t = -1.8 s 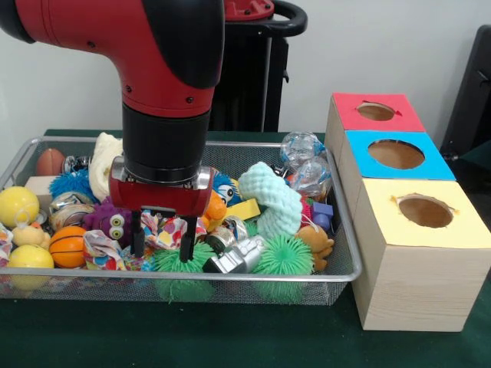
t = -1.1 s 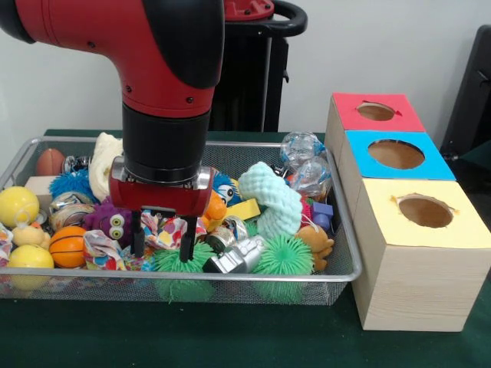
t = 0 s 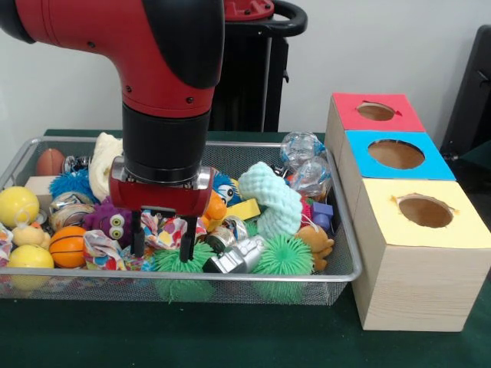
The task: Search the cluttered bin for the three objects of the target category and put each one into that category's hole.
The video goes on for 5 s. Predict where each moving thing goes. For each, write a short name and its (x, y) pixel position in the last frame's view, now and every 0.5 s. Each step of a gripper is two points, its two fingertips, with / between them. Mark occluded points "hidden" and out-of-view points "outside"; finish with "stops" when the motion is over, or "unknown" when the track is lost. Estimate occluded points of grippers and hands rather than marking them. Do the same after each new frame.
gripper: (176, 259)/(140, 257) (180, 249)/(145, 247) (193, 219)/(160, 217) (204, 206)/(173, 204) (204, 208)/(173, 206) (193, 213)/(162, 211) (197, 221)/(167, 219) (216, 233)/(186, 232) (215, 232)/(185, 231) (194, 231)/(163, 229) (192, 231)/(162, 228)

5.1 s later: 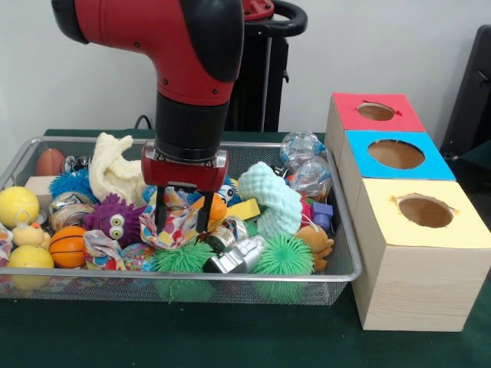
gripper: (193, 230)/(163, 227) (204, 229)/(174, 227) (202, 231)/(172, 228) (183, 229)/(183, 229) (183, 229)/(183, 229) (190, 201)/(190, 201) (193, 166)/(193, 166) (197, 168)/(197, 168) (207, 187)/(200, 187) (218, 194)/(190, 192) (213, 205)/(185, 203)

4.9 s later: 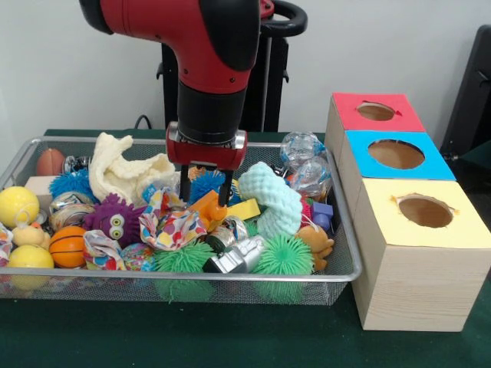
crumpled polka-dot paper: (171, 222) (169, 223) (167, 224) (166, 224) (158, 227) (145, 229) (140, 229) (146, 233) (146, 232) (150, 228) (147, 222)
long orange building block: (188, 219) (181, 225) (178, 227) stops
gripper: (214, 204)/(186, 202) (208, 212)/(180, 209) (208, 215)/(180, 213) (207, 214)/(179, 212) (193, 220)/(165, 217) (174, 226)/(144, 222) (169, 233)/(139, 229) (157, 231)/(157, 231) (153, 232)/(153, 232) (159, 218)/(159, 218) (194, 166)/(194, 166)

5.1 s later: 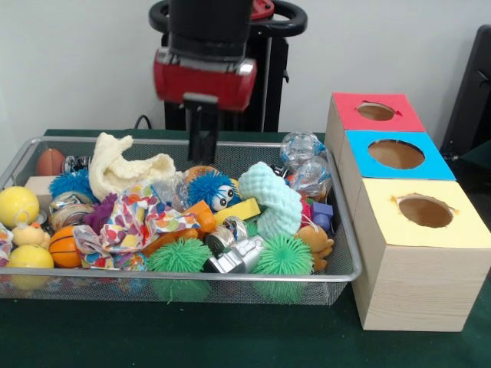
gripper: (198, 161)/(198, 161) (232, 144)/(232, 144) (240, 168)/(225, 167) (239, 173)/(207, 170) (225, 173)/(193, 169) (223, 177)/(191, 173) (214, 195)/(181, 191) (167, 234)/(132, 229) (149, 272)/(113, 266) (166, 285)/(129, 279) (151, 268)/(116, 261)

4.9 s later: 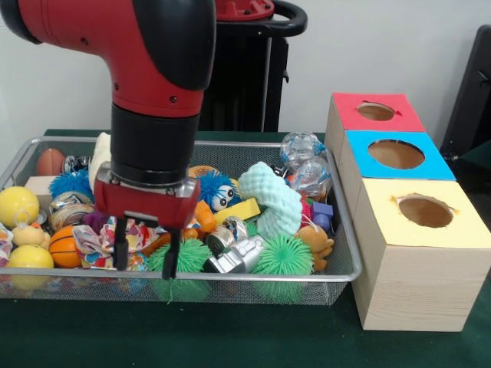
crumpled polka-dot paper: (146, 221) (146, 221) (146, 221) (146, 221) (146, 221) (143, 226) (145, 224) (150, 215) (153, 207) (153, 203) (152, 201)
gripper: (156, 274)/(120, 267) (132, 242)/(100, 235) (144, 233)/(113, 226) (154, 234)/(122, 227) (145, 239)/(113, 232) (135, 252)/(103, 245) (141, 256)/(110, 248) (155, 240)/(127, 233) (161, 226)/(134, 219) (140, 213)/(140, 213) (133, 213)/(133, 213)

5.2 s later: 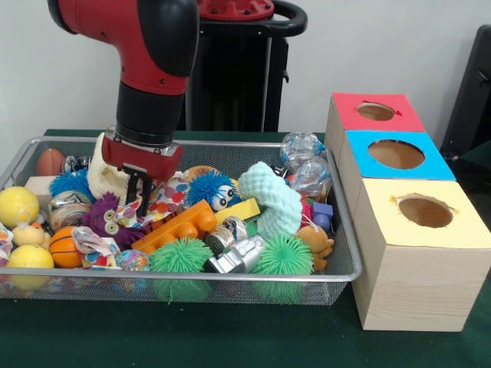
crumpled polka-dot paper: (150, 201) (156, 174) (169, 146) (221, 126) (301, 114) (342, 117) (364, 117) (375, 118) (382, 124) (356, 164) (340, 203)
gripper: (133, 212)/(133, 212) (140, 178)/(140, 178) (150, 138)/(150, 138) (210, 118)/(210, 118) (299, 109)/(299, 109) (345, 113)/(345, 113) (362, 120)/(362, 120) (378, 117)/(378, 117) (397, 111)/(397, 111) (370, 148)/(370, 148) (328, 213)/(328, 213)

